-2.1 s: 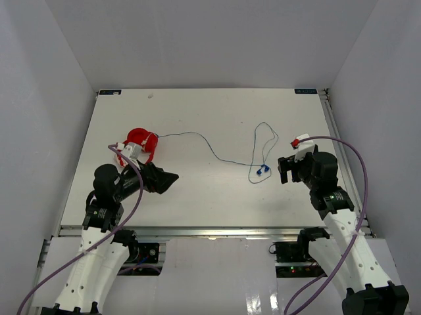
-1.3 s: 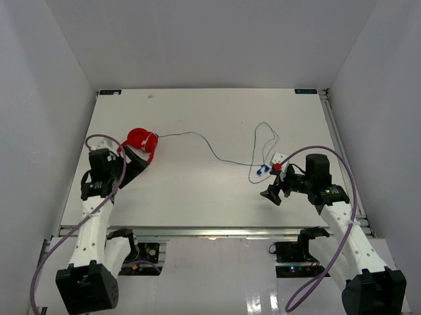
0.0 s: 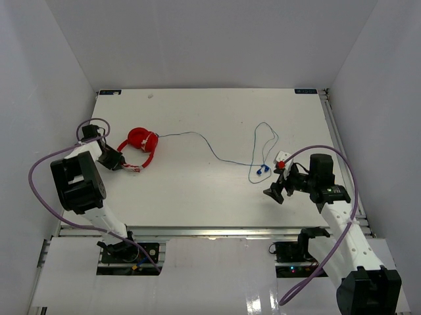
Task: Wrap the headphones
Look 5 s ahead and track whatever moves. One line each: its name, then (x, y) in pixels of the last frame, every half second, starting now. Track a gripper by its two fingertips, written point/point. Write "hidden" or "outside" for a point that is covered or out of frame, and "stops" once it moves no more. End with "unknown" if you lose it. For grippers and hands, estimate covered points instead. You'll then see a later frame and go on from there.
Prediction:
red headphones: (139, 146) (157, 145) (199, 137) (219, 140) (220, 140) (221, 123) (221, 110) (218, 108) (216, 110) (216, 112) (216, 114)
blue earbud cable: (242, 151) (244, 151) (254, 154) (258, 156) (257, 157) (259, 154) (260, 148) (259, 147) (259, 148) (259, 150) (260, 153)
robot's left gripper: (122, 167)/(125, 163) (132, 161)/(133, 160) (183, 153)/(184, 152) (188, 148)/(189, 148) (189, 147)/(189, 147) (194, 126)/(195, 126) (194, 118)/(194, 117) (192, 116)/(193, 115) (190, 118)/(190, 118) (189, 118)/(189, 118) (196, 116)/(196, 116)
robot's right gripper: (263, 191)/(273, 172) (262, 196)/(268, 175) (264, 168)/(268, 143) (251, 163)/(254, 139) (236, 157)/(237, 137) (231, 161)/(230, 145) (232, 164)/(232, 153) (235, 163)/(236, 148) (236, 160)/(238, 148) (239, 155)/(239, 155) (251, 139)/(251, 139)

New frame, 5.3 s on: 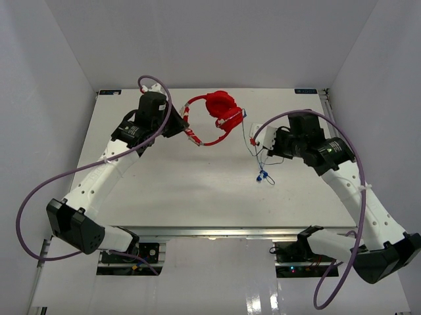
red headphones: (216, 116) (217, 135) (218, 161) (219, 172) (221, 173) (223, 171) (226, 164) (230, 160) (232, 163) (236, 163) (237, 162)
blue earbud cable: (260, 154) (257, 158) (251, 165) (248, 168) (248, 167) (248, 164) (251, 160) (252, 157) (252, 156) (253, 159) (253, 160)
robot's left gripper: (186, 125)/(187, 125) (190, 138)/(191, 138) (191, 159)/(192, 159) (195, 160)/(195, 160) (199, 162)/(200, 162) (201, 162)/(201, 162) (205, 155)/(205, 155) (212, 153)/(212, 153) (212, 160)/(212, 160) (217, 162)/(217, 162) (216, 157)/(216, 157)
robot's right gripper: (273, 144)/(273, 144) (253, 141)/(253, 141) (238, 128)/(238, 128) (224, 133)/(224, 133) (230, 131)/(230, 130) (225, 137)/(225, 137) (230, 137)/(230, 136) (229, 141)/(229, 141) (229, 130)/(229, 130) (229, 135)/(229, 135) (232, 137)/(232, 137)

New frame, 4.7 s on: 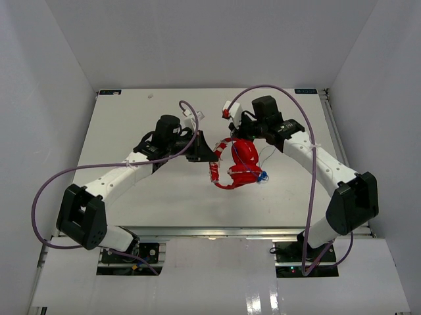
red headphones: (238, 163) (235, 156) (229, 139) (226, 123) (213, 103) (204, 101) (208, 132) (217, 158) (223, 163) (228, 165) (232, 168)
blue earbud cable: (254, 160) (252, 157) (248, 151) (240, 142) (223, 134) (222, 135) (233, 155) (239, 165) stops
robot's left gripper: (218, 159)/(218, 159) (212, 153)/(212, 153) (201, 141)/(202, 141) (196, 126)/(197, 126) (180, 113)/(180, 113) (171, 111)/(171, 110) (177, 138)/(178, 138) (187, 158)/(188, 158) (194, 159)/(195, 159) (200, 157)/(201, 157) (205, 160)/(206, 161)
robot's right gripper: (232, 138)/(232, 138) (231, 140)/(231, 140) (221, 154)/(221, 152) (218, 165)/(217, 163) (225, 180)/(224, 179) (232, 171)/(232, 171) (231, 145)/(231, 145) (226, 134)/(226, 133) (232, 130)/(232, 129) (229, 135)/(229, 134) (228, 135)/(228, 134)

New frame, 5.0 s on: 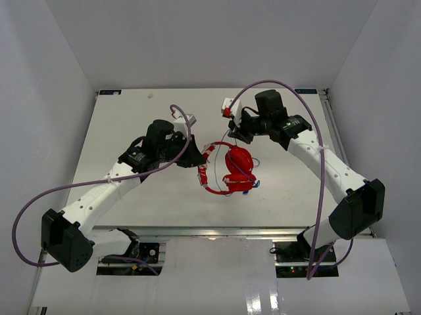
red headphones: (232, 168) (231, 169) (230, 168) (229, 162) (234, 139) (230, 104) (199, 80) (187, 101) (190, 136) (202, 161) (213, 163)
blue earbud cable: (237, 167) (237, 165) (237, 163) (238, 163) (238, 149) (232, 124) (213, 116) (208, 127) (206, 141) (210, 155) (220, 157)
robot's left gripper: (205, 160)/(206, 161) (205, 161)/(205, 161) (202, 161)/(203, 161) (202, 154)/(202, 154) (206, 135)/(206, 136) (197, 102)/(198, 102) (157, 81)/(158, 80) (142, 107)/(143, 107) (162, 142)/(163, 142) (178, 157)/(178, 157) (185, 156)/(185, 156)
robot's right gripper: (228, 135)/(228, 135) (232, 128)/(232, 128) (233, 126)/(233, 126) (235, 147)/(235, 147) (222, 155)/(222, 153) (213, 168)/(213, 166) (217, 176)/(217, 176) (221, 152)/(221, 151) (217, 119)/(217, 118) (213, 112)/(213, 112) (231, 110)/(231, 110)

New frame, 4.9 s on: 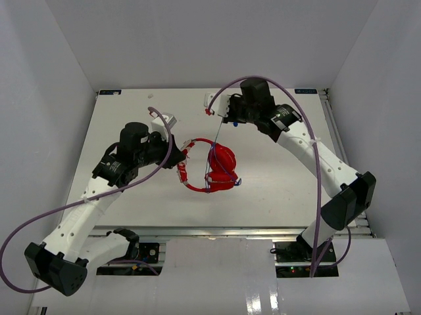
red headphones: (212, 165) (214, 155) (213, 136) (208, 117) (208, 113) (207, 106) (207, 92) (207, 88) (207, 109) (216, 140) (227, 154)
blue earbud cable: (220, 157) (220, 153) (222, 142) (220, 134) (220, 130) (219, 126) (217, 112) (216, 111) (215, 122) (221, 143) (229, 156)
robot's left gripper: (185, 156)/(185, 156) (187, 139)/(188, 139) (184, 122)/(184, 122) (175, 115)/(176, 114) (171, 117)/(172, 117) (177, 111)/(177, 110) (175, 100)/(176, 100) (176, 97)/(176, 97) (175, 114)/(176, 113) (191, 141)/(192, 141) (204, 157)/(205, 157)
robot's right gripper: (228, 108)/(228, 108) (230, 138)/(230, 137) (226, 156)/(226, 155) (227, 160)/(227, 160) (228, 160)/(228, 160) (225, 166)/(225, 165) (222, 169)/(221, 168) (220, 172)/(220, 172) (218, 155)/(218, 155) (216, 154)/(216, 154) (216, 152)/(216, 152)

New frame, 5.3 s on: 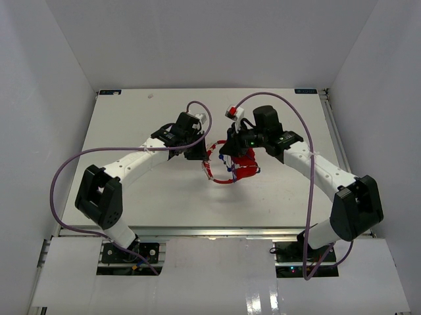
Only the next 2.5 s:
red headphones: (235, 162) (229, 165) (219, 164) (213, 160) stops
blue earbud cable: (234, 165) (230, 172) (224, 173) (219, 172) stops
robot's left gripper: (207, 159)/(208, 159) (201, 163)/(202, 163) (188, 159)/(189, 159) (184, 159)/(191, 158) (180, 159)/(196, 158) (168, 165)/(183, 172)
robot's right gripper: (219, 152)/(220, 150) (221, 158)/(225, 150) (233, 157)/(237, 145) (245, 170)/(249, 159) (256, 171)/(265, 156) (276, 163)/(295, 152)

